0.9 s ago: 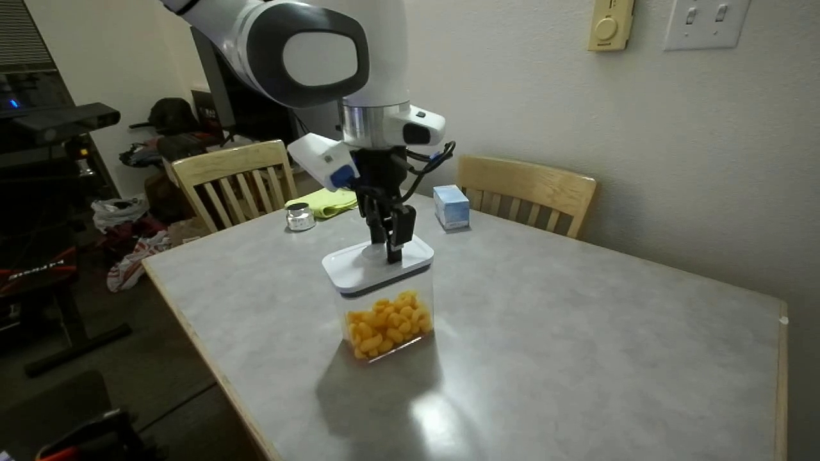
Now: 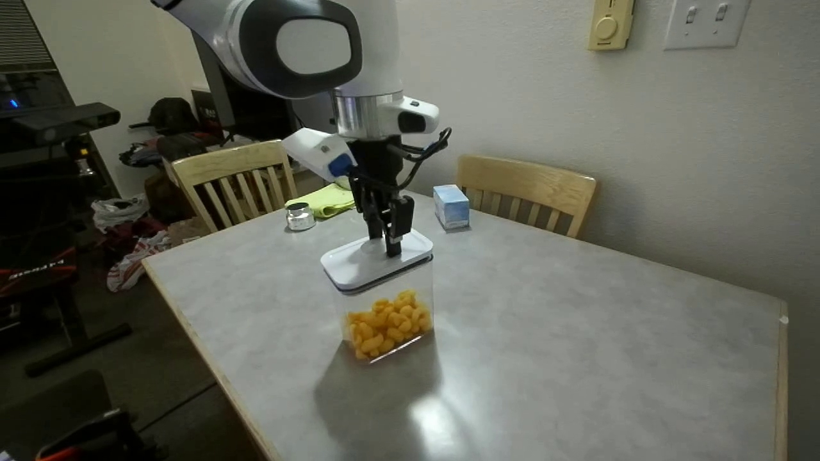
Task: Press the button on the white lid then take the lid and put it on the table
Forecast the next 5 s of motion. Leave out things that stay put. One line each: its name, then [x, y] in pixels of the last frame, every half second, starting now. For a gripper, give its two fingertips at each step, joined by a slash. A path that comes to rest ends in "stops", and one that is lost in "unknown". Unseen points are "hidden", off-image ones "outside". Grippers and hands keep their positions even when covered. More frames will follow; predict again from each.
white lid: [377, 261] [375, 225] [348, 216] [348, 229] [351, 245] [355, 260] [361, 268] [369, 276] stops
gripper: [394, 253]/[378, 241] [394, 215]/[375, 209] [366, 202]/[347, 198] [345, 218]/[327, 215] [350, 234]/[333, 231] [367, 250]/[351, 246] [379, 269]/[363, 264] [384, 265]/[362, 258] [375, 248]/[348, 239] [354, 226]/[328, 218] [337, 204]/[316, 195]

